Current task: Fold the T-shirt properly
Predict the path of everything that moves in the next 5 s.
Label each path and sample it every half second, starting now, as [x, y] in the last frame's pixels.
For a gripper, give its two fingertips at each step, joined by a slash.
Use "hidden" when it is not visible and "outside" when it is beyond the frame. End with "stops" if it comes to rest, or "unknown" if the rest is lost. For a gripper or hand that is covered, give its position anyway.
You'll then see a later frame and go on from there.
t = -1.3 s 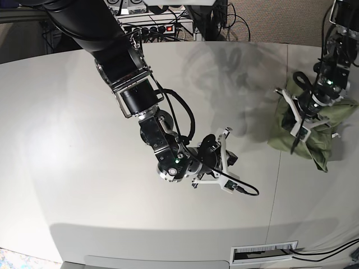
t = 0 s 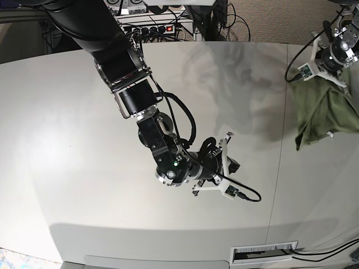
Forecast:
olive green T-shirt: [328, 103] [328, 103] [328, 103] [318, 108] [306, 114] [294, 119] [282, 124] [270, 128] stops
robot's left gripper: [311, 73]/[310, 73] [318, 89]/[318, 89] [351, 106]/[350, 105] outside [332, 106]/[332, 106] [312, 125]/[311, 125] [294, 137]/[293, 137] [328, 139]/[327, 139] [323, 109]/[323, 108] [333, 57]/[333, 57] [321, 14]/[320, 14]
robot's right gripper: [232, 162]/[231, 162] [231, 162]/[231, 162] [230, 161]/[230, 161] [230, 161]/[230, 161] [229, 159]/[228, 160] [204, 170]/[204, 170] [191, 166]/[190, 166] [169, 155]/[169, 156] [162, 124]/[162, 124] [143, 82]/[143, 82] [128, 32]/[128, 32]

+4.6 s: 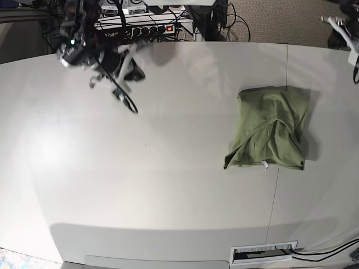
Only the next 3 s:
robot's left gripper: [330, 47]/[330, 47] [321, 9]/[320, 9] outside outside outside outside unknown
robot's right gripper: [140, 71]/[140, 71] [127, 21]/[127, 21] outside outside outside [131, 2]/[130, 2] unknown

